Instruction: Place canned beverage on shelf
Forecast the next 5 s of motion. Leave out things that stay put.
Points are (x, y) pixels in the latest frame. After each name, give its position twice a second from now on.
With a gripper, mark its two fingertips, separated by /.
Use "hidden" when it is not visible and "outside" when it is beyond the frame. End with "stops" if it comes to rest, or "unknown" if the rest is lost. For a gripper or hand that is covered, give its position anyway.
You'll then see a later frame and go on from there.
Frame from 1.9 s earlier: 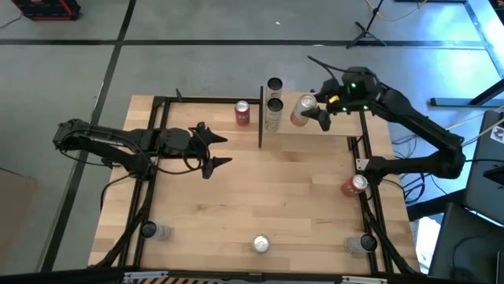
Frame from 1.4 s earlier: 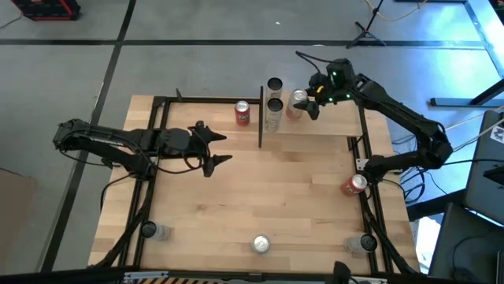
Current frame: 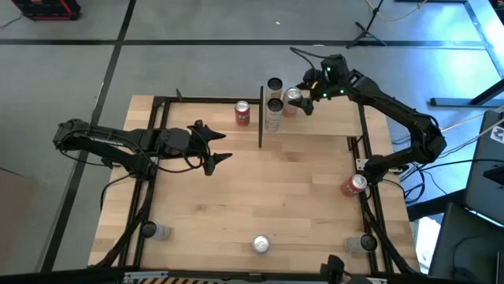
silver and orange can: (261, 244) (261, 244) (261, 244) (261, 244) (261, 244) (261, 244) (261, 244) (264, 241) (263, 239) (274, 214) (290, 172)
robot's left gripper: (227, 137)/(232, 154) (227, 137)/(232, 154) (232, 149)/(236, 165) (247, 189)/(250, 208) (237, 231)/(241, 249) (244, 239)/(248, 257) (247, 230)/(254, 246) (248, 228)/(255, 244) (247, 229)/(254, 245) (241, 216)/(246, 234) (231, 184)/(236, 202)
robot's right gripper: (289, 101)/(295, 88) (314, 110)/(319, 95) (315, 150)/(317, 132) (305, 205)/(301, 183) (298, 235)/(292, 214) (275, 248)/(271, 227) (268, 248)/(265, 227) (263, 249)/(260, 228) (260, 247)/(259, 231) (268, 232)/(267, 215) (285, 180)/(287, 166)

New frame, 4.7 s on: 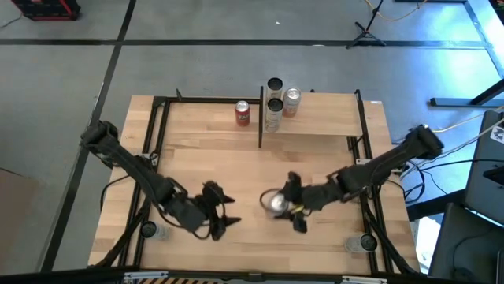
silver and orange can: (278, 204) (298, 151) (299, 129) (294, 120) stops
robot's left gripper: (235, 201)/(241, 219) (234, 175)/(237, 194) (236, 159)/(237, 177) (236, 152)/(240, 167) (237, 150)/(241, 165) (237, 150)/(241, 165) (237, 150)/(241, 166) (236, 146)/(242, 161) (234, 104)/(245, 115) (234, 99)/(245, 107) (238, 99)/(248, 107)
robot's right gripper: (274, 214)/(274, 198) (293, 157)/(297, 144) (294, 134)/(299, 122) (290, 126)/(292, 114) (286, 125)/(289, 113) (288, 123)/(291, 109) (291, 120)/(295, 104) (306, 113)/(311, 94) (304, 140)/(308, 121) (302, 147)/(307, 129) (303, 148)/(308, 129)

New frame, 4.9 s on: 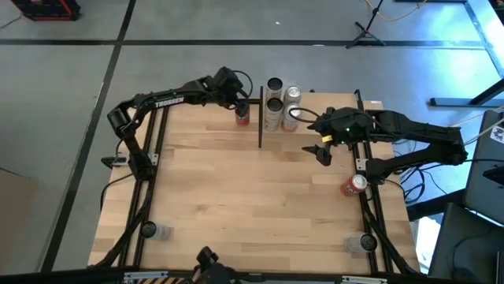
red soda can: (243, 114) (243, 114) (241, 115) (237, 124) (236, 142) (240, 153) (253, 145) (278, 125) (308, 102) (317, 97) (316, 99)
robot's left gripper: (238, 99)/(248, 107) (239, 104)/(248, 113) (239, 107)/(247, 114) (233, 113)/(238, 122) (234, 132)/(234, 145) (239, 139)/(238, 153) (242, 138)/(241, 155) (228, 126)/(227, 145) (225, 123)/(226, 141) (225, 121)/(227, 139) (224, 117)/(228, 135)
robot's right gripper: (303, 148)/(308, 129) (303, 147)/(308, 129) (303, 147)/(308, 129) (298, 146)/(304, 128) (259, 149)/(262, 131) (240, 162)/(241, 145) (240, 160)/(240, 148) (273, 139)/(273, 125) (304, 107)/(308, 96) (315, 100)/(318, 90) (313, 103)/(316, 94)

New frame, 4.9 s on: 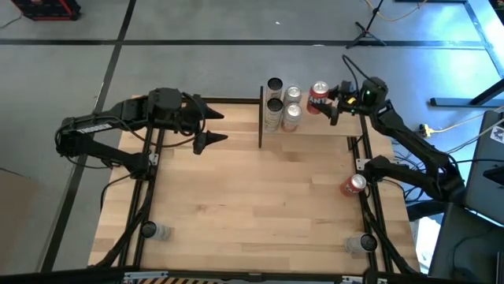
robot's right gripper: (314, 102)/(317, 93) (308, 105)/(312, 96) (306, 106)/(310, 98) (311, 103)/(316, 92) (321, 96)/(327, 84) (321, 125)/(326, 114) (338, 163)/(346, 155) (346, 176)/(356, 166) (353, 185)/(363, 174) (354, 186)/(364, 175) (351, 190)/(362, 179)

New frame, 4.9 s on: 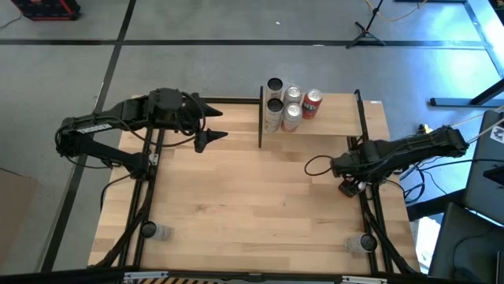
red soda can: (354, 185) (353, 187) (329, 186) (316, 189) stops
robot's right gripper: (351, 190)/(362, 178) (352, 192)/(362, 182) (332, 188)/(340, 180) (321, 193)/(328, 184) (315, 194)/(323, 183) (311, 190)/(320, 173) (321, 194)/(329, 177) (326, 198)/(332, 181) (319, 197)/(327, 181) (310, 198)/(318, 181) (306, 193)/(311, 182)

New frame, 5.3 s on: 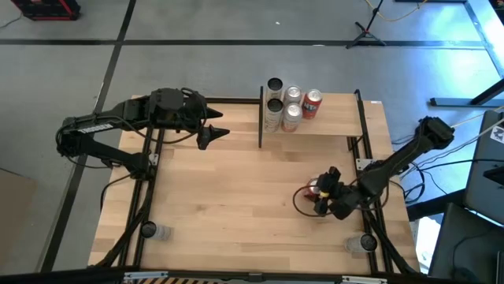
red soda can: (314, 190) (320, 172) (324, 148) (319, 130) (314, 122) stops
robot's left gripper: (224, 116)/(230, 131) (224, 116)/(230, 131) (225, 121)/(229, 137) (224, 122)/(229, 139) (224, 121)/(229, 137) (224, 120)/(229, 137) (224, 120)/(229, 137) (225, 126)/(229, 144) (226, 137)/(227, 157) (236, 155)/(235, 175) (243, 175)/(245, 195)
robot's right gripper: (305, 194)/(310, 182) (311, 175)/(318, 163) (316, 147)/(324, 136) (312, 131)/(320, 121) (302, 124)/(310, 114) (302, 121)/(311, 109) (306, 118)/(317, 104) (308, 132)/(315, 117) (306, 168)/(311, 151) (311, 205)/(314, 186) (334, 234)/(336, 213)

